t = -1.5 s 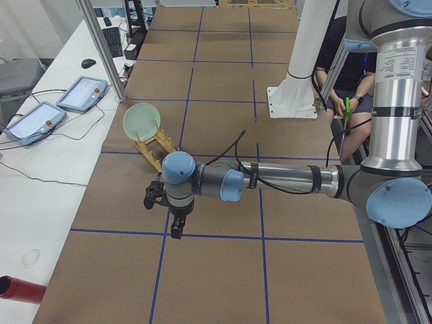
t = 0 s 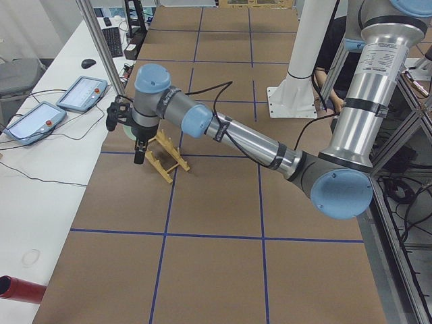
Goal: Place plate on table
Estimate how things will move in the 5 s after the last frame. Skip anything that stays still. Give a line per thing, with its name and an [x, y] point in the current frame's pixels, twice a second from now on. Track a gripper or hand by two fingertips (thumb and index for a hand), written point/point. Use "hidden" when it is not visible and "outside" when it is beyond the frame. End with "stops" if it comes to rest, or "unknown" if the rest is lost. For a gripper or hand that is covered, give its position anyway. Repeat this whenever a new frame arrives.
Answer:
robot's left gripper: [138, 162]/[142, 141] [138, 113]/[135, 91] [149, 98]/[143, 78] [145, 105]/[141, 85] [138, 113]/[134, 94] [133, 117]/[128, 98] [136, 116]/[131, 97] [138, 115]/[133, 98] [137, 111]/[135, 101] [136, 105]/[135, 99] [136, 99]/[136, 98]

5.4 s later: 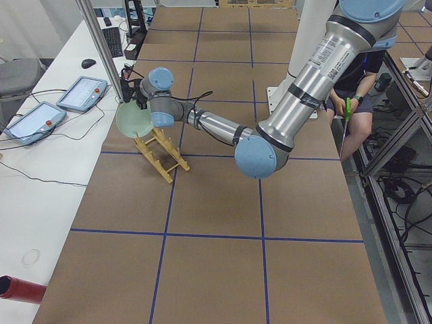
pale green plate: [134, 119] [128, 112] [143, 102] [162, 91] [185, 100] [197, 107] [206, 114] [213, 120] [216, 124] stops
green-handled reacher stick: [346, 123] [346, 123] [343, 123] [340, 123] [381, 66] [374, 59] [359, 64] [348, 66] hidden hidden hidden
human hand on the left: [345, 107]/[342, 115] [345, 107]/[342, 115] [344, 103]/[341, 110] [343, 97]/[340, 104] [352, 76]/[355, 83] [353, 68]/[357, 73] [353, 61]/[356, 66] [352, 57]/[355, 61] outside outside outside
robot's left gripper: [135, 99]/[135, 98] [129, 91]/[129, 91] [133, 74]/[133, 74] [158, 69]/[158, 68] [185, 81]/[185, 81] [196, 89]/[196, 89] [207, 98]/[207, 98] [218, 102]/[218, 102] [216, 99]/[217, 93] [182, 94]/[188, 85] [145, 119]/[157, 108]

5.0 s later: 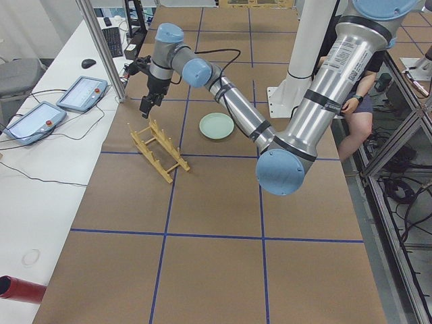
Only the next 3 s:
robot's left gripper: [145, 118]/[157, 107] [133, 172]/[149, 156] [160, 217]/[173, 197] [175, 227]/[181, 204] [188, 238]/[188, 214] [197, 247]/[195, 223] [195, 241]/[193, 217]

